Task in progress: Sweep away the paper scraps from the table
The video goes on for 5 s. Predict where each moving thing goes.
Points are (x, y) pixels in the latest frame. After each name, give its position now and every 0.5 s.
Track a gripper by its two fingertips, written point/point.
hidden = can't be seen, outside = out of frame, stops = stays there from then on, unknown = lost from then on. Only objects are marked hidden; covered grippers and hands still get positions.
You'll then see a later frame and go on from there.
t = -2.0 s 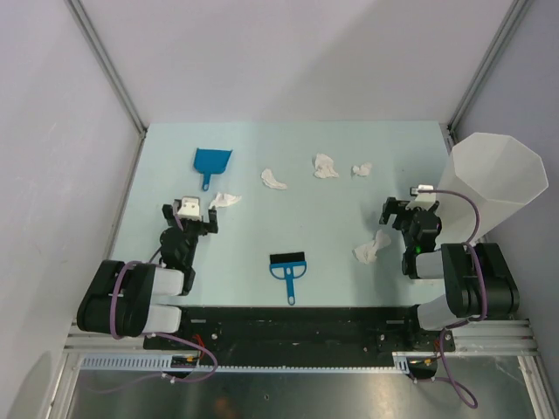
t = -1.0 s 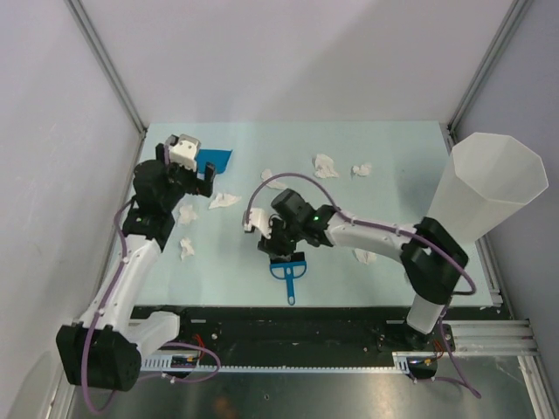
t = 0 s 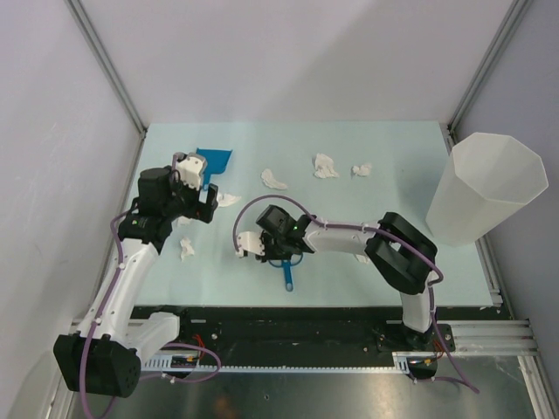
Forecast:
blue hand brush: (285, 259) (267, 256) (263, 255) (263, 255) (265, 255) (267, 255) (272, 245) (275, 236) (275, 239) (279, 243) (276, 229)
robot's left gripper: (188, 191)/(216, 203) (189, 192)/(217, 204) (242, 206)/(251, 227) (270, 220)/(269, 239) (274, 227)/(270, 241) (273, 236)/(271, 242) (270, 233)/(270, 233) (269, 214)/(269, 214) (267, 222)/(267, 222) (261, 219)/(263, 222) (252, 183)/(261, 213)
robot's right gripper: (275, 256)/(275, 252) (259, 252)/(256, 232) (284, 233)/(295, 206) (311, 237)/(329, 217) (313, 241)/(330, 222) (312, 241)/(329, 222) (325, 221)/(347, 211) (289, 236)/(310, 233) (271, 239)/(282, 242) (281, 244)/(281, 244) (278, 231)/(278, 231)

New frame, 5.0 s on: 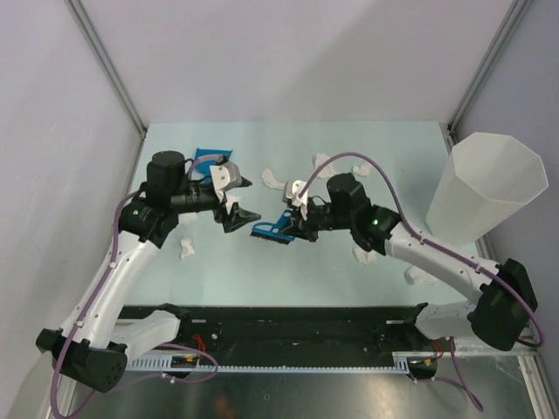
blue hand brush: (276, 228) (277, 243) (274, 244) (266, 232) (259, 223) (254, 223) (269, 237) (272, 245) (264, 239) (208, 182) hidden
robot's left gripper: (252, 185)/(261, 215) (273, 210)/(276, 235) (279, 222)/(280, 237) (278, 223)/(278, 223) (261, 206)/(261, 206) (256, 198)/(259, 204) (259, 214)/(265, 235) (266, 231)/(268, 241) (267, 240)/(267, 240) (199, 185)/(200, 185) (189, 157)/(189, 157)
robot's right gripper: (279, 230)/(279, 230) (280, 246)/(280, 246) (279, 247)/(279, 247) (275, 247)/(275, 217) (273, 236)/(276, 209) (260, 231)/(260, 230) (285, 248)/(285, 247) (287, 252)/(286, 252) (285, 251)/(285, 250) (263, 185)/(281, 170) (239, 194)/(260, 185)

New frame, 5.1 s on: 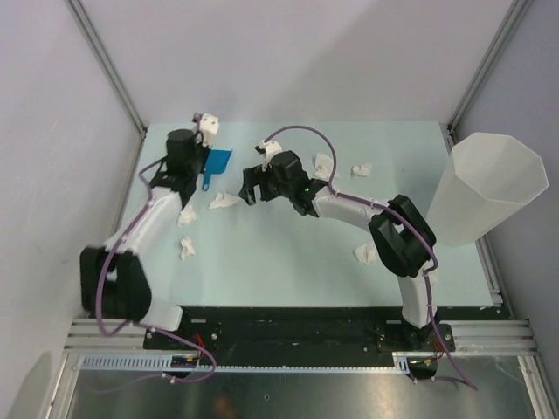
blue hand brush: hidden hidden (229, 160) (239, 162) (244, 160) (250, 158) (236, 172) (225, 183) (226, 185) (227, 187) (222, 185)
blue dustpan: (211, 165) (213, 165) (219, 167) (237, 177) (262, 192) (286, 208) (297, 215) (302, 219) (302, 220) (300, 221) (287, 234)
long white paper scrap: (224, 201) (224, 201) (224, 201) (230, 206) (241, 219) (253, 231) (255, 233) (255, 233) (255, 233) (255, 233) (248, 236)
curved white paper scrap: hidden hidden (273, 180) (279, 188) (293, 208) (307, 227) (313, 233) stops
robot's left gripper: (194, 151)/(194, 151) (210, 145)/(210, 145) (225, 158)/(226, 158) (257, 175)/(257, 175) (291, 193)/(292, 193) (258, 158)/(258, 158) (220, 181)/(220, 181) (219, 181)/(219, 181) (220, 182)/(220, 182) (220, 184)/(220, 184) (214, 182)/(214, 182)
robot's right gripper: (240, 195)/(261, 186) (251, 207)/(272, 192) (268, 212)/(291, 196) (284, 212)/(308, 197) (308, 203)/(336, 192) (287, 207)/(313, 200) (263, 196)/(277, 190) (267, 209)/(276, 204) (266, 209)/(289, 195) (282, 218)/(285, 216) (274, 237)/(274, 237)

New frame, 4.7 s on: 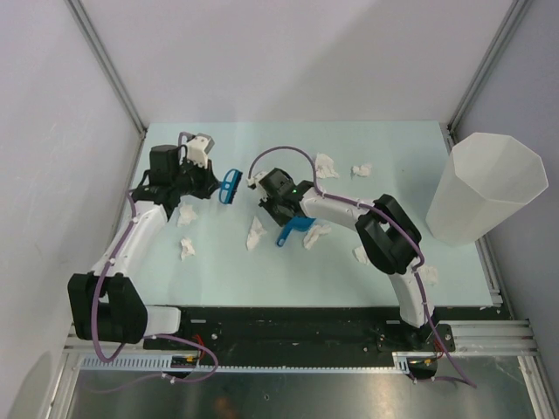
blue hand brush: (226, 186) (219, 185) (218, 187) (216, 197) (215, 205) (215, 209) hidden hidden (174, 255) (198, 236) (221, 221)
blue dustpan: (295, 221) (281, 243) (277, 244) (277, 238) (275, 237) (262, 246) (263, 252) (265, 258) (267, 259) (268, 254) (269, 251)
long white paper scrap: (255, 233) (242, 238) (242, 238) (242, 238) (242, 238) (217, 260) (214, 263) stops
small white paper scrap: (187, 249) (187, 249) (187, 249) (187, 249) (187, 249) (187, 249) (187, 249) (187, 249) (189, 247) (207, 233) (223, 217)
robot's left gripper: (219, 184)/(219, 184) (212, 183)/(212, 183) (210, 185)/(210, 185) (209, 195)/(209, 195) (208, 203)/(208, 203) (208, 207)/(209, 207) (200, 218)/(200, 219) (173, 238)/(173, 239) (174, 254)/(174, 255) (195, 241)/(195, 242) (228, 213)/(229, 213)
robot's right gripper: (280, 220)/(280, 220) (269, 252)/(269, 252) (263, 250)/(272, 221) (268, 262)/(291, 245) (279, 272)/(300, 259) (285, 269)/(287, 268) (297, 271)/(298, 270) (302, 274)/(303, 274) (305, 273)/(305, 272) (305, 267)/(305, 266) (306, 266)/(306, 266)

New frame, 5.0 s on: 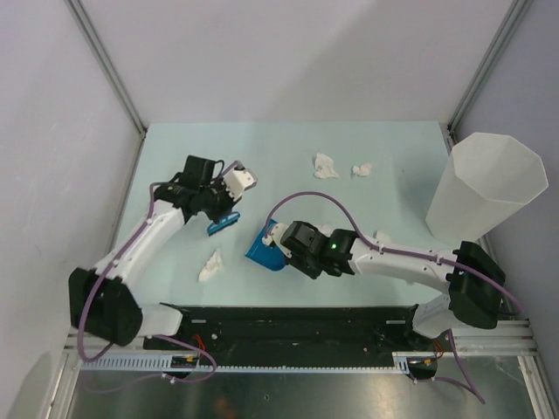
blue hand brush: (223, 220) (219, 248) (215, 266) (232, 237) (214, 220) (206, 227) (211, 228) (218, 221) (214, 215) stops
blue dustpan: (269, 251) (271, 250) (275, 250) (281, 244) (278, 254) (263, 259) (256, 257) (254, 254) (258, 240) (301, 188) (347, 141)
long white paper scrap: (211, 265) (211, 265) (211, 265) (223, 245) (227, 238) (227, 238) (234, 245) (247, 257) (257, 252) (296, 202) (339, 154)
robot's left gripper: (230, 211)/(230, 211) (222, 251)/(222, 251) (223, 256)/(223, 256) (241, 220)/(241, 220) (218, 200)/(218, 200) (208, 223)/(208, 223) (230, 222)/(230, 222) (238, 214)/(238, 214) (216, 203)/(216, 203) (213, 201)/(213, 202) (217, 204)/(217, 204)
robot's right gripper: (307, 266)/(307, 266) (309, 268)/(309, 267) (311, 267)/(312, 267) (317, 261)/(317, 260) (313, 272)/(313, 272) (294, 272)/(295, 272) (286, 270)/(286, 270) (285, 267)/(285, 267) (286, 269)/(286, 269) (326, 218)/(326, 218) (357, 177)/(357, 177)

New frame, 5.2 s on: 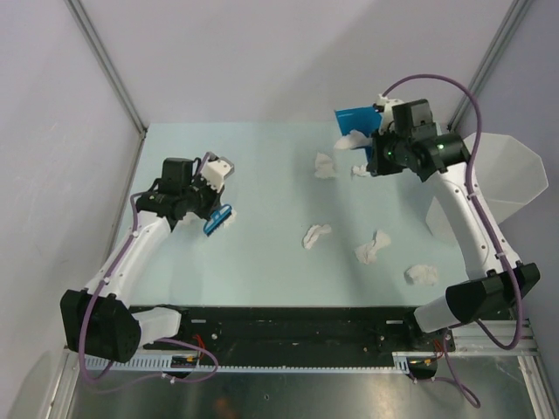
blue hand brush: (216, 217) (216, 217) (216, 218) (217, 216) (217, 213) (218, 211) (209, 204) (199, 204) (205, 210) (220, 210) (225, 211)
blue dustpan: (361, 128) (479, 103) (547, 103) (542, 137) (525, 131) (509, 120) (427, 79) (264, 211) (250, 237) (249, 232) (248, 226)
long white paper scrap: (352, 141) (460, 115) hidden hidden hidden hidden hidden hidden hidden hidden hidden
small white paper scrap: (225, 215) (225, 215) (225, 215) (225, 215) (225, 215) (225, 215) (225, 215) (225, 215) (227, 214) (238, 213) (250, 219)
robot's left gripper: (219, 205)/(219, 206) (219, 206)/(219, 206) (219, 208)/(220, 208) (220, 205)/(220, 205) (221, 202)/(221, 203) (220, 201)/(221, 201) (212, 192)/(212, 192) (201, 191)/(201, 191) (209, 197)/(209, 197) (228, 202)/(228, 202) (220, 199)/(221, 199)
robot's right gripper: (373, 168)/(373, 168) (471, 151)/(472, 151) (529, 169)/(530, 169) (541, 187)/(542, 187) (539, 193)/(540, 192) (525, 167)/(525, 167) (445, 132)/(446, 132) (287, 228)/(287, 228) (280, 255)/(280, 254) (277, 246)/(277, 246) (280, 245)/(280, 244)

